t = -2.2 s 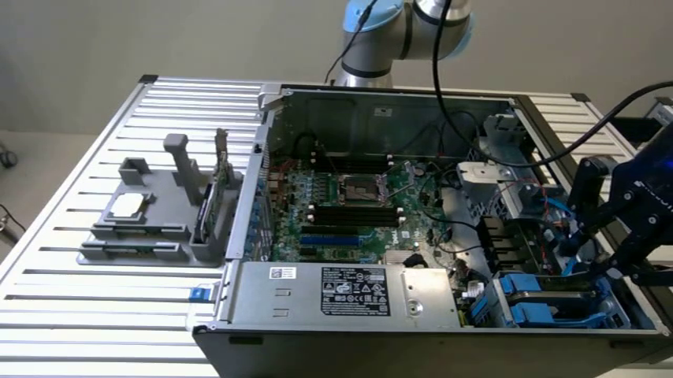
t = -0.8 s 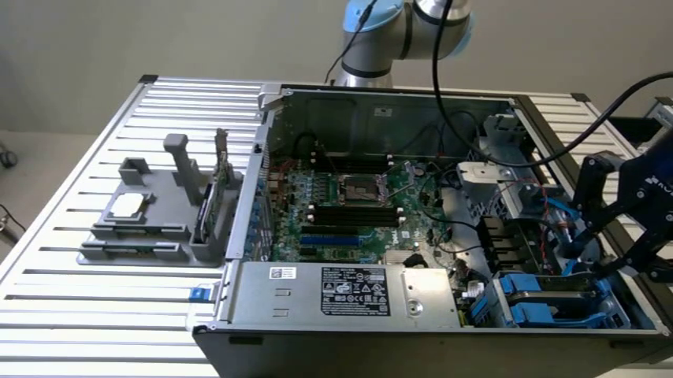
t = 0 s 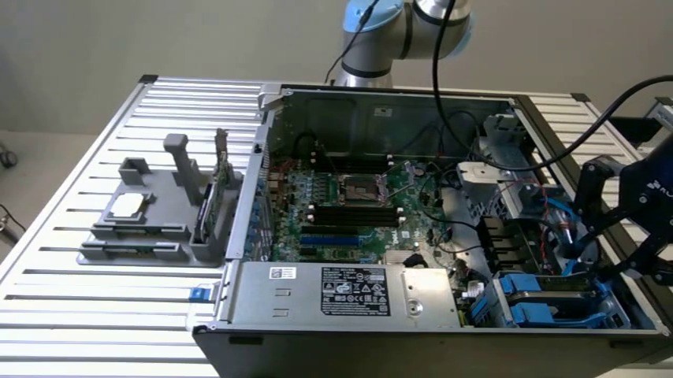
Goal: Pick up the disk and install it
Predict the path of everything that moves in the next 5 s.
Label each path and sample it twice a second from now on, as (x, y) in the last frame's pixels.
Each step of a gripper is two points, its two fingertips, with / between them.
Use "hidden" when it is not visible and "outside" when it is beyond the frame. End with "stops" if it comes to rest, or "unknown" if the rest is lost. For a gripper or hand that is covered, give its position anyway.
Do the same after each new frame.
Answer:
gripper: (595, 279)/(571, 255) (594, 279)/(571, 257) (588, 275)/(575, 263) (584, 273)/(575, 265) (580, 270)/(575, 265) (580, 266)/(575, 261) (582, 263)/(577, 258) (579, 262)/(574, 258) stops

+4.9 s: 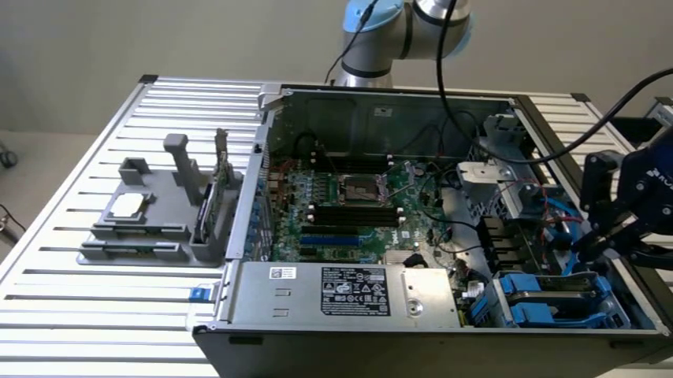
gripper: (577, 260)/(573, 255) (577, 259)/(573, 254) (576, 259)/(573, 253) (574, 259)/(570, 254) (571, 260)/(568, 255) (568, 261)/(564, 256) (569, 267)/(565, 262) (571, 273)/(568, 267) (570, 275)/(567, 269) (567, 275)/(564, 269) (564, 276)/(561, 270)

